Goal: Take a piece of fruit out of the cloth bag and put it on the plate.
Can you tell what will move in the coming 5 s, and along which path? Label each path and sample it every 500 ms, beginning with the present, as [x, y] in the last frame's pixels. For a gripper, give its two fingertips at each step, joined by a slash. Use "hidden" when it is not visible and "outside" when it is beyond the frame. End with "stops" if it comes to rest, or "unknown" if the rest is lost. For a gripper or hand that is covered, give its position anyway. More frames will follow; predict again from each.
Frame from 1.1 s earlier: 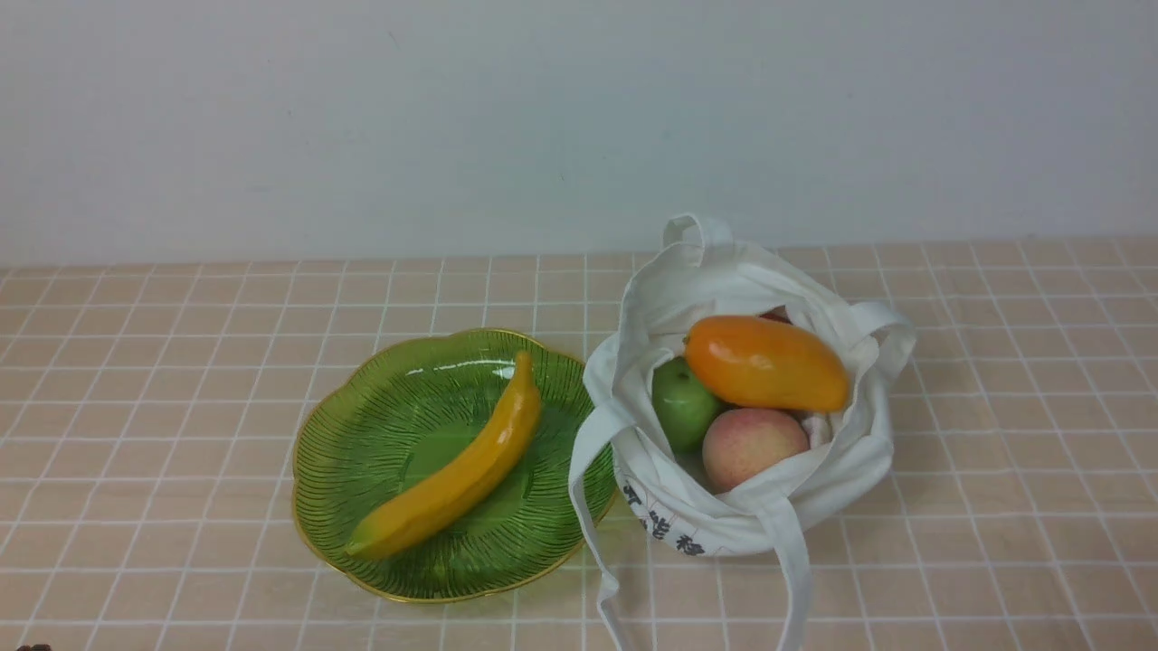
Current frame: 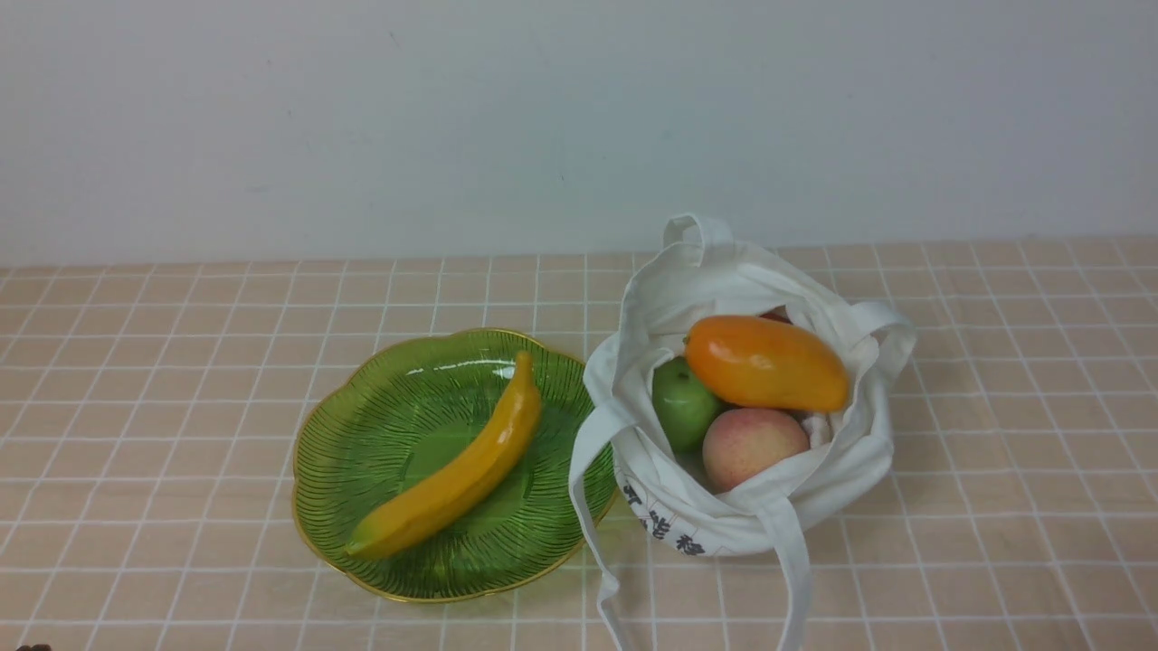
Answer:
orange mango: [765, 363] [765, 363] [765, 363] [765, 363] [765, 363] [765, 363] [766, 364] [767, 367] [693, 369] [554, 370] [512, 448]
robot's right gripper: outside outside outside outside outside [846, 390]/[856, 387] [735, 344]/[782, 309] [722, 385]/[787, 328] [740, 370]/[799, 320] [522, 283]/[590, 268] [471, 416]/[543, 400]

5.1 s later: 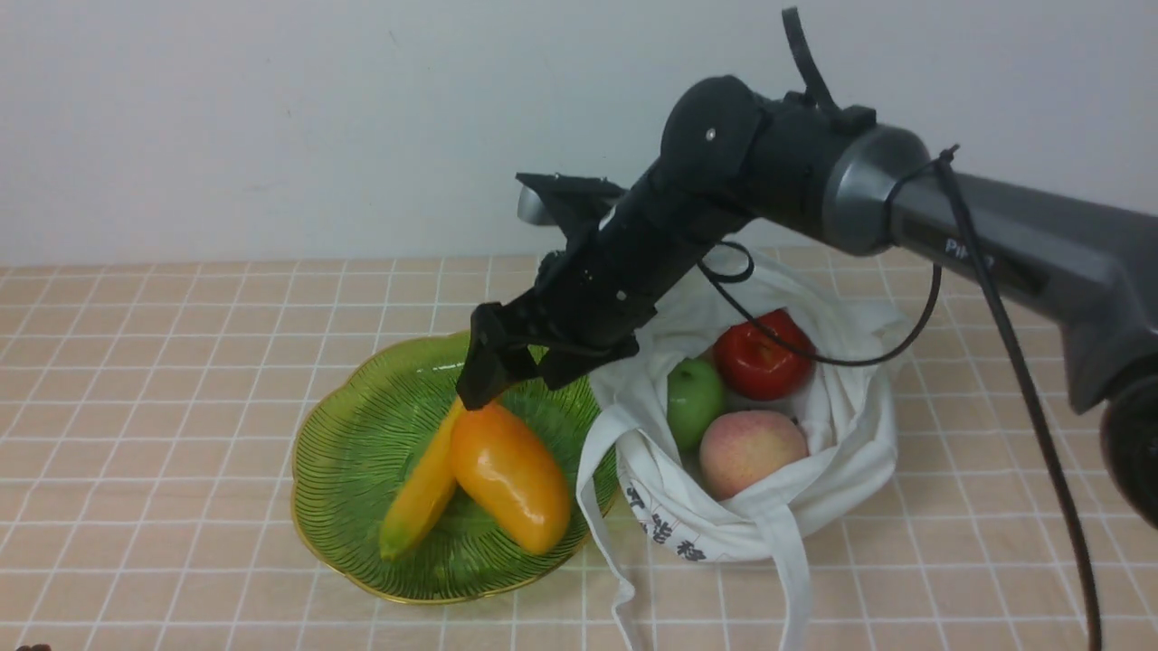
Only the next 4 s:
yellow banana: [436, 468] [404, 436] [398, 445] stops
robot's right gripper: [467, 398]/[540, 381] [480, 112]/[534, 104] outside [1156, 430]/[1156, 430] [1135, 464]/[1135, 464] [1135, 487]/[1135, 487] outside outside outside

